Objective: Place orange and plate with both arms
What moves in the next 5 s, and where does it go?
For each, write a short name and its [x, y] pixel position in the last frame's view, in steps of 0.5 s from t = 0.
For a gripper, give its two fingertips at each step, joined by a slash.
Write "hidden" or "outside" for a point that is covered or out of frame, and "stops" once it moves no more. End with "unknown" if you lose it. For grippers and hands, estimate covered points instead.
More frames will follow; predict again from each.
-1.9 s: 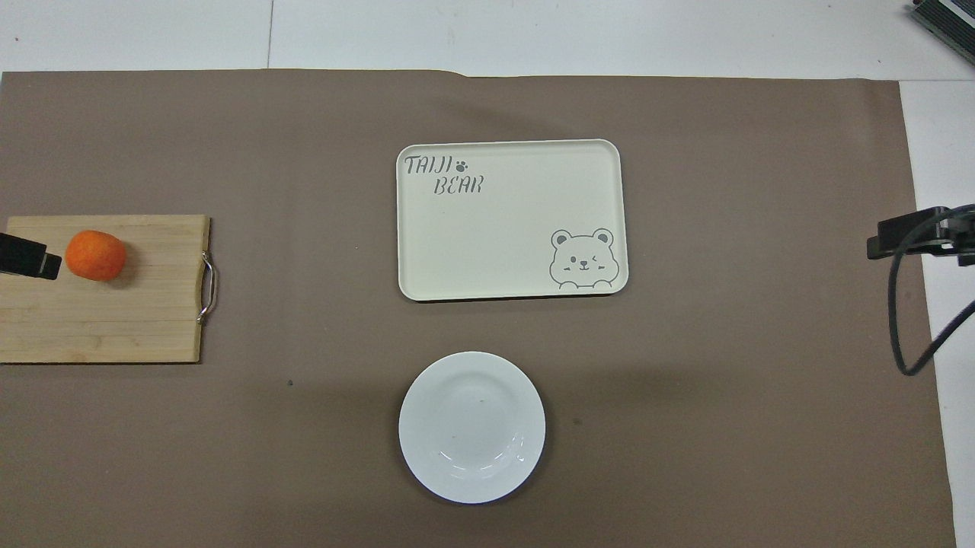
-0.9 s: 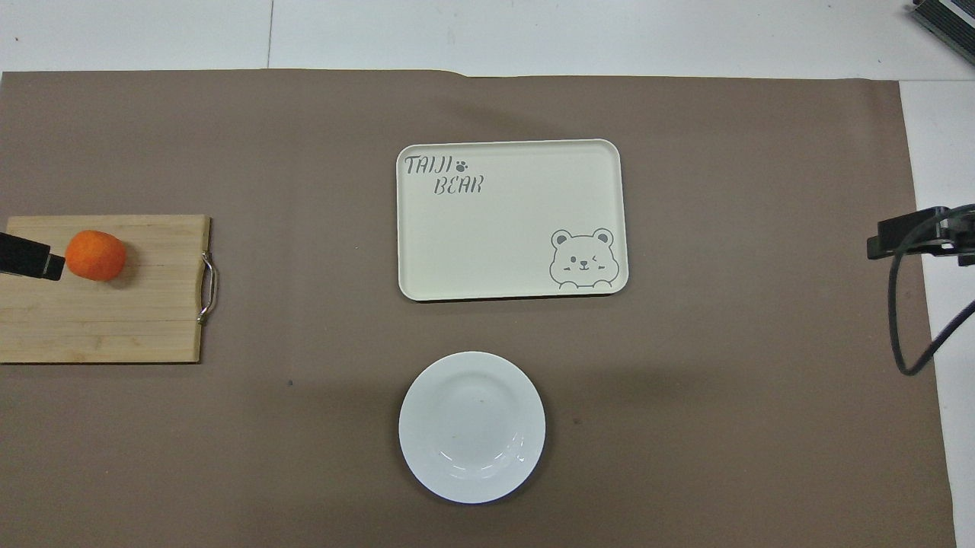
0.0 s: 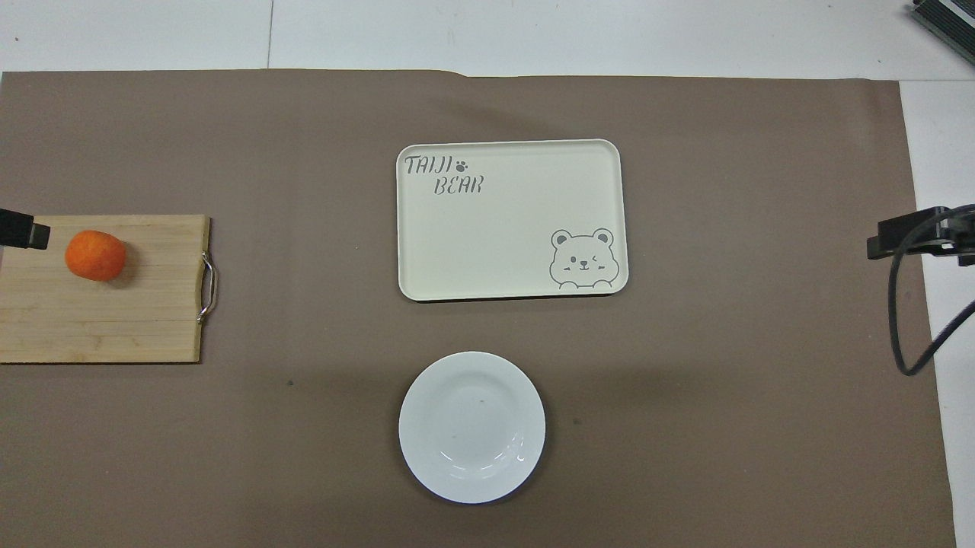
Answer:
orange: [96, 256] [96, 256] [96, 256] [96, 256] [96, 256] [96, 256] [96, 256] [95, 255] [90, 250] [141, 256] [299, 311]
robot's left gripper: [41, 237]/outside [49, 208]/outside [71, 198]/outside [71, 178]/outside [78, 189]/[12, 177] [103, 214]/[48, 197] [110, 242]/[61, 224] [122, 256]/[74, 238] [112, 250]/[72, 234] [183, 257]/[138, 240] [331, 308]/[283, 296]

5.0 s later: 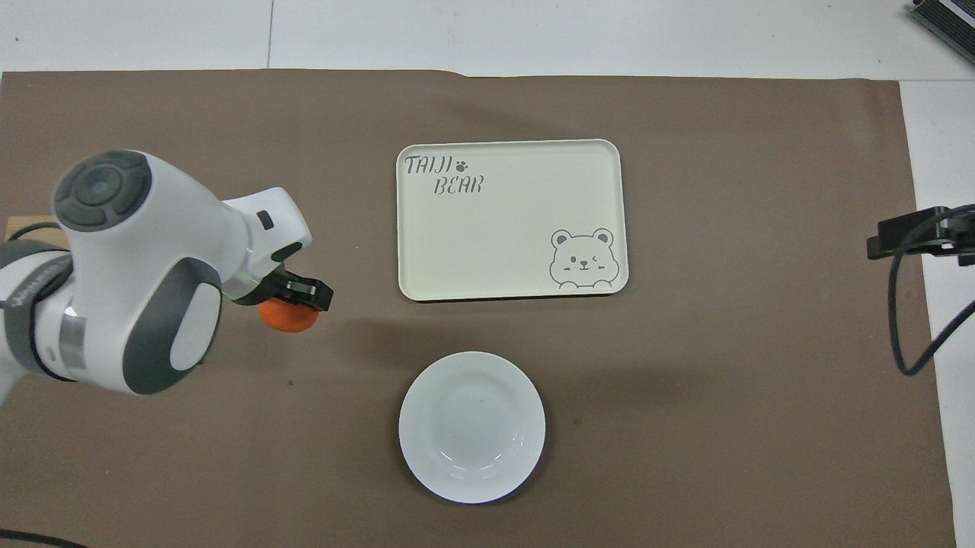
orange: [288, 304] [442, 397] hidden [474, 434] [481, 445] [466, 460] [465, 460] [468, 460] [472, 461] [473, 465] [459, 461]
robot's left gripper: [320, 301]/[273, 290] [467, 389]/[421, 377] [496, 424]/[453, 413] [506, 425]/[453, 412] [493, 367]/[435, 359] [398, 276]/[333, 265] [265, 227]/[192, 213] [156, 248]/[76, 230] [139, 259]/[56, 241] [130, 260]/[45, 242] [130, 260]/[45, 242]
robot's right gripper: [961, 255]/[875, 249] outside/[892, 248] [937, 268]/[855, 262] [844, 290]/[774, 288] [711, 335]/[654, 339] [627, 364]/[582, 369] [590, 381]/[549, 386] [558, 402]/[526, 407] [540, 419]/[515, 425] [524, 438]/[514, 440] [514, 438]/[510, 439]

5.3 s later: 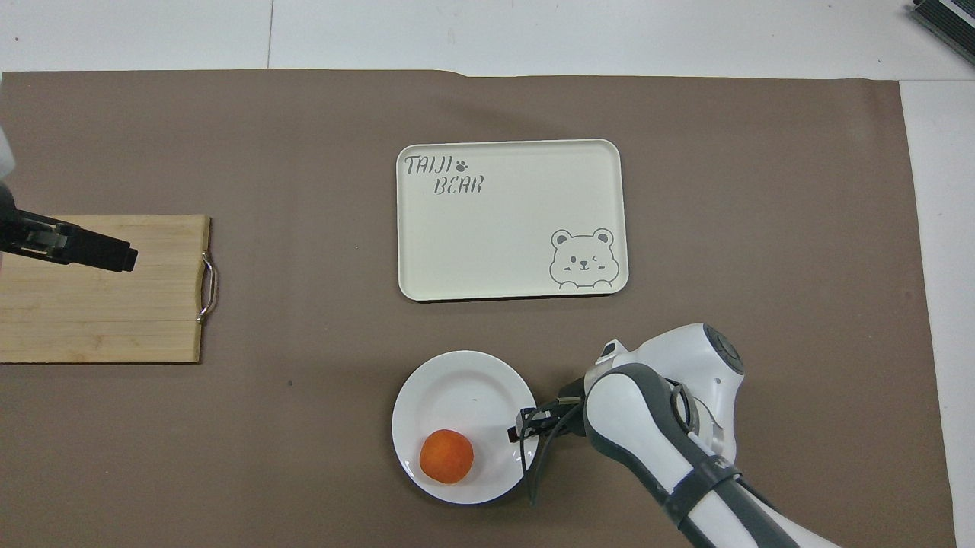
orange: [446, 455] [440, 414] [465, 357] [526, 320] [500, 244] [481, 207] stops
white round plate: [465, 426] [472, 417] [488, 372] [522, 286] [514, 230] [512, 210] stops
robot's right gripper: [516, 435]/[513, 435] [526, 418]/[523, 418] [541, 380]/[539, 379] [564, 313]/[561, 312] [553, 251]/[550, 249] [555, 238]/[549, 234] [598, 230]/[568, 207] [647, 218]/[605, 205] [741, 209]/[690, 205] [821, 210]/[759, 214] [901, 211]/[828, 215]

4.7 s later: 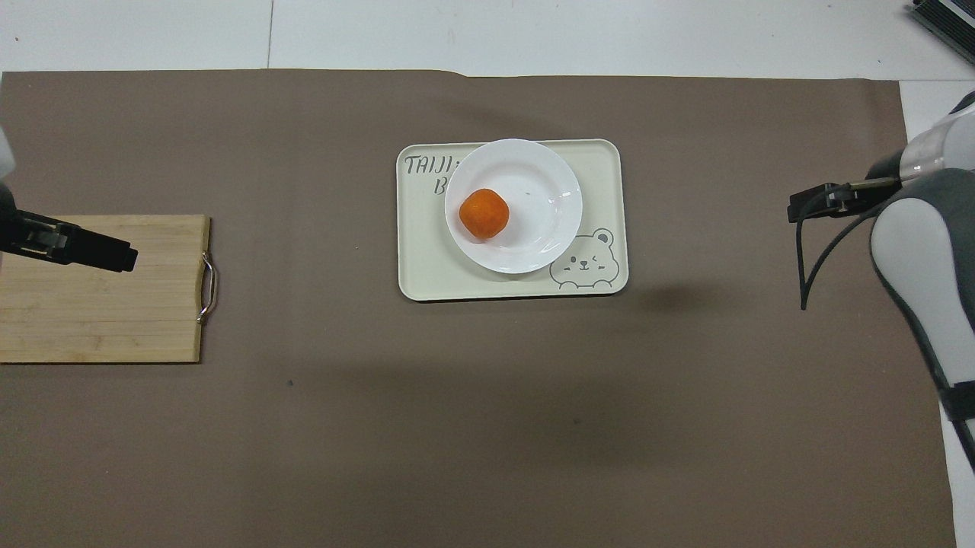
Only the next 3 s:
robot's right gripper: [862, 210]/[795, 214] [927, 212]/[852, 214] [949, 217]/[869, 217] outside/[893, 230] [972, 238]/[886, 239] [965, 254]/[880, 259] [967, 258]/[881, 263]

